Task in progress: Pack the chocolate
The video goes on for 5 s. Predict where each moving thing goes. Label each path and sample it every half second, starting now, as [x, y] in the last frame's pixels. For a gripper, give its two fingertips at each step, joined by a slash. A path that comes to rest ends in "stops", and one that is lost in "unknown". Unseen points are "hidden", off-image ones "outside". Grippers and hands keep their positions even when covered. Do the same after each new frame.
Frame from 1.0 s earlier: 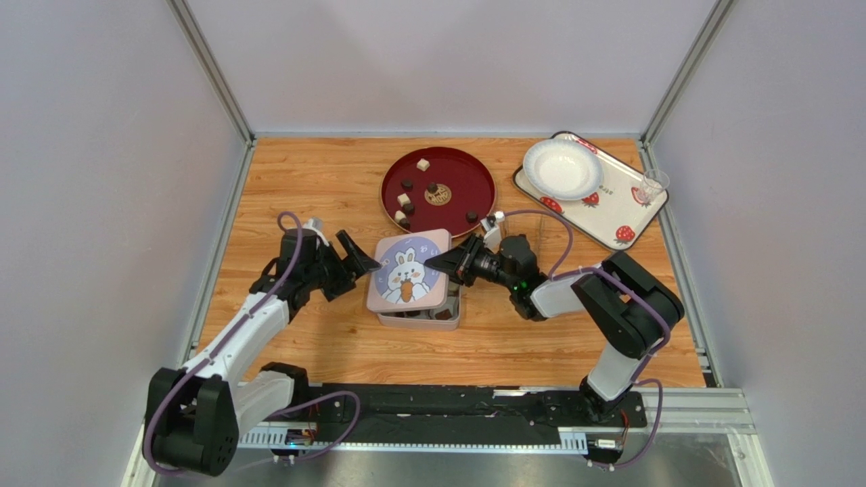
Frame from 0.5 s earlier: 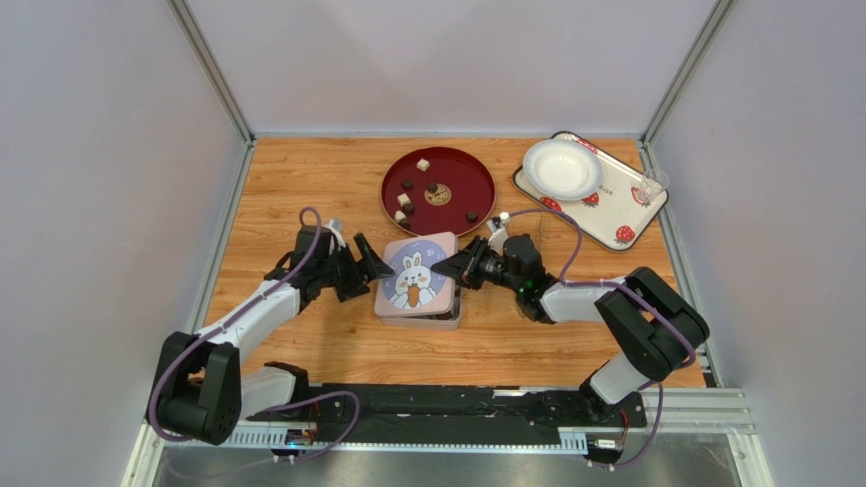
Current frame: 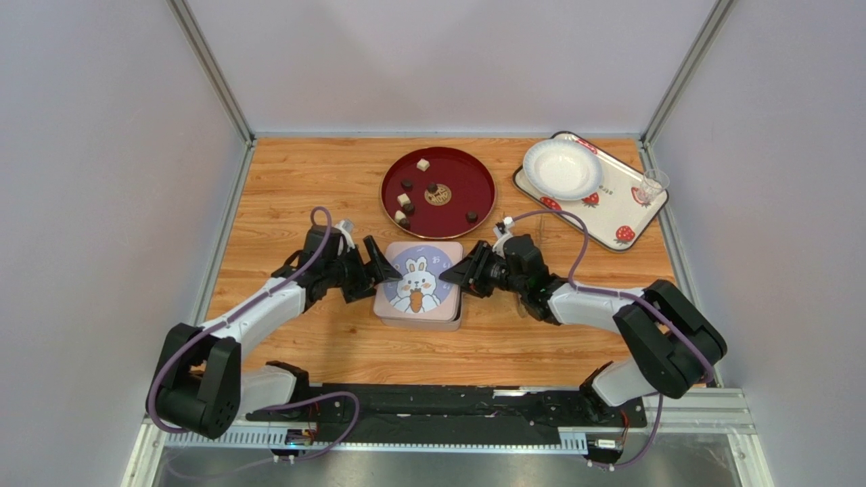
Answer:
robot's left gripper: [377, 291]/[401, 276] [380, 290]/[404, 276] [381, 288]/[407, 275] [378, 286]/[404, 273] [379, 266]/[406, 254] [380, 259]/[406, 249] [386, 249]/[403, 243] [387, 253]/[400, 247] [367, 254]/[392, 245] [365, 309]/[386, 302] [372, 308]/[387, 302]
robot's right gripper: [440, 275]/[446, 280] [447, 270]/[459, 276] [456, 269]/[469, 274] [455, 277]/[466, 281] [452, 261]/[463, 265] [455, 252]/[465, 255] [456, 247]/[458, 247] [460, 250]/[461, 250] [460, 255]/[475, 260] [458, 311]/[473, 315] [452, 311]/[465, 315]

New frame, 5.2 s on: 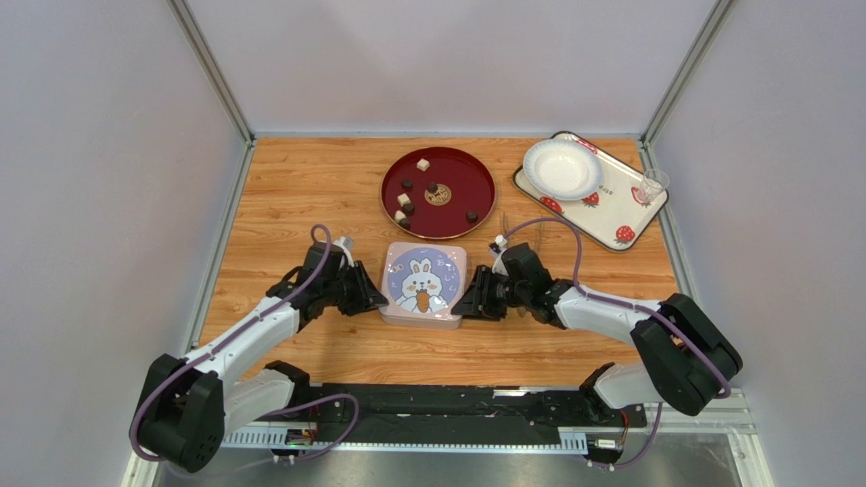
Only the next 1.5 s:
robot's left gripper: [379, 306]/[387, 303] [380, 304]/[386, 300] [316, 243]/[348, 230] [195, 242]/[246, 226]
robot's right gripper: [451, 312]/[460, 316] [456, 311]/[461, 313] [509, 241]/[538, 253] [607, 224]/[652, 242]

